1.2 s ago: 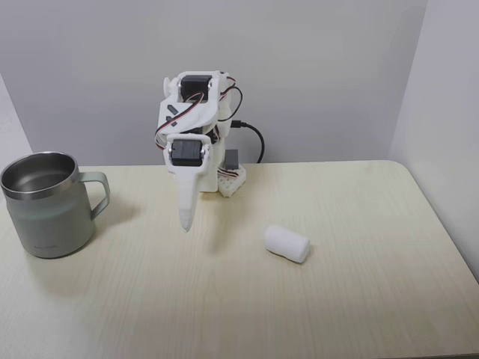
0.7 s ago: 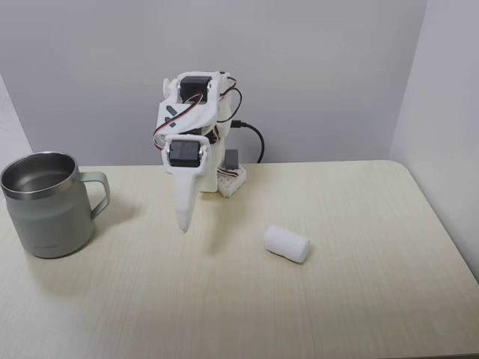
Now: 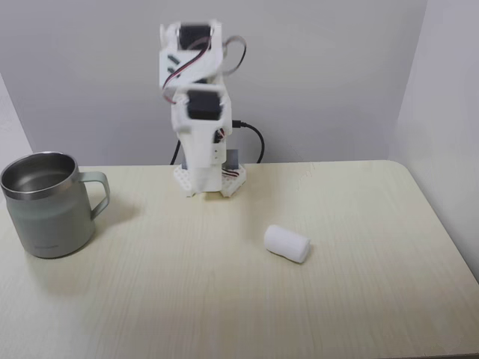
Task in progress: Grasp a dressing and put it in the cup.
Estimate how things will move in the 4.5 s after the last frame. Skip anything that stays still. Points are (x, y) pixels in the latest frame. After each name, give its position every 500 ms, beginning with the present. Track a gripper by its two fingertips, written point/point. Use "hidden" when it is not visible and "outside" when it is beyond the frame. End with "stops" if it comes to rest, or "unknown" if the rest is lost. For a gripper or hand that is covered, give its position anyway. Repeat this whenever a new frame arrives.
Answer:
white gauze roll: (287, 244) (287, 244) (287, 244) (287, 244) (282, 236) (204, 187) (125, 139) (62, 99) hidden hidden
white robot gripper: (201, 191)/(201, 185) (238, 212)/(254, 203) (275, 233)/(306, 221) (273, 256)/(296, 244) (272, 244)/(293, 235) (193, 196)/(212, 187) (113, 148)/(131, 139) (46, 114)/(64, 105) (27, 136)/(51, 127) (8, 159)/(37, 149)

